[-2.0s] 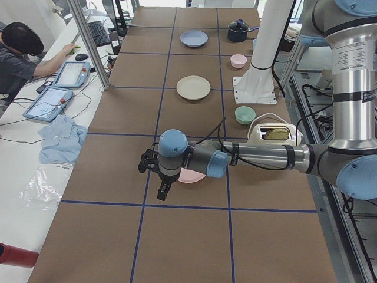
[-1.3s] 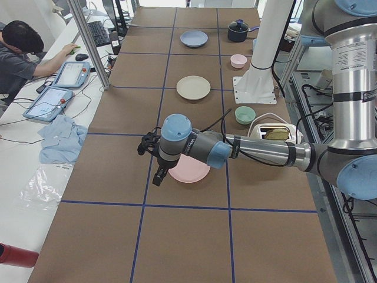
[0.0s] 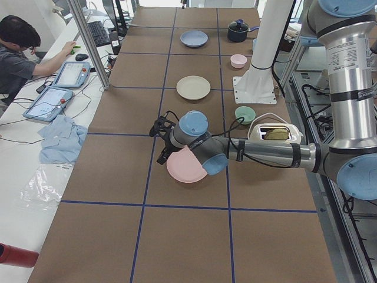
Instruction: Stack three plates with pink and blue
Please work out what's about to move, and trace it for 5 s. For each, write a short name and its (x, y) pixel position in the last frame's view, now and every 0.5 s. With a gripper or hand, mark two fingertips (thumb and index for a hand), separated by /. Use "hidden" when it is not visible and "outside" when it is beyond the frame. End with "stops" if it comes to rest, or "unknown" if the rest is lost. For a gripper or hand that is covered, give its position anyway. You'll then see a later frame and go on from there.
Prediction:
pink plate: (188, 163) (188, 163) (188, 163) (188, 160) (185, 137) (183, 114) (186, 98) (190, 84) (192, 84) stops
left gripper: (159, 163)/(161, 162) (167, 172)/(170, 171) (176, 181)/(178, 180) (182, 184)/(185, 183) (180, 159)/(182, 157) (177, 133)/(179, 132) (181, 114)/(184, 113) (186, 96)/(189, 95) (188, 96)/(190, 94) (190, 97)/(192, 95) (174, 107)/(174, 104)
right gripper: (183, 8)/(184, 8) (183, 8)/(185, 8) (183, 9)/(185, 9) (184, 9)/(186, 9) (184, 9)/(186, 9) (184, 9)/(186, 9) (184, 9)/(186, 9) (184, 9)/(186, 9) (184, 9)/(186, 9) (184, 9)/(186, 9) (188, 15)/(190, 15)
human hand on the left: (73, 45)/(77, 42) (67, 46)/(71, 45) (61, 46)/(65, 47) (57, 46)/(60, 50) (57, 48)/(61, 51) (58, 49)/(62, 52) stops

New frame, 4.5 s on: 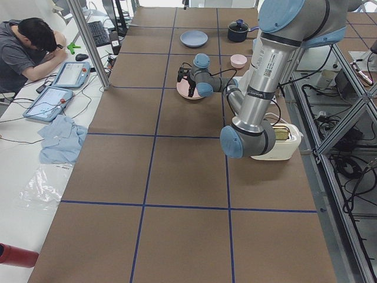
blue plate: (194, 38) (194, 38) (194, 38) (194, 38) (194, 38) (192, 40) (190, 41) (187, 43) (183, 50) (179, 57) (183, 66)
left gripper: (190, 97)/(192, 96) (173, 107)/(173, 105) (155, 117)/(154, 114) (146, 123)/(144, 119) stops
right gripper: (184, 9)/(186, 9) (188, 16)/(190, 16) (192, 22)/(194, 22) (194, 27)/(196, 27) (195, 31)/(197, 31) (192, 31)/(194, 31) (190, 32)/(192, 32) (187, 34)/(189, 34) (184, 41)/(186, 41) (182, 48)/(183, 49) (183, 54)/(185, 55)

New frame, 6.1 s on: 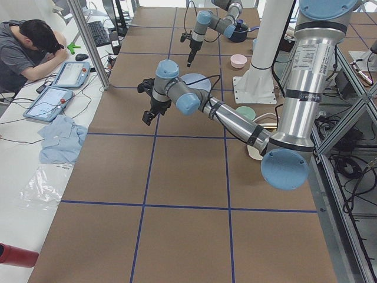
left gripper: (147, 125)/(145, 121) (148, 137)/(146, 133) (149, 152)/(147, 148) (151, 175)/(150, 171) (153, 198)/(153, 194) (154, 208)/(154, 204) stops
right gripper: (187, 66)/(190, 67) (176, 43)/(179, 44) (168, 28)/(171, 28) outside outside outside outside outside outside outside outside

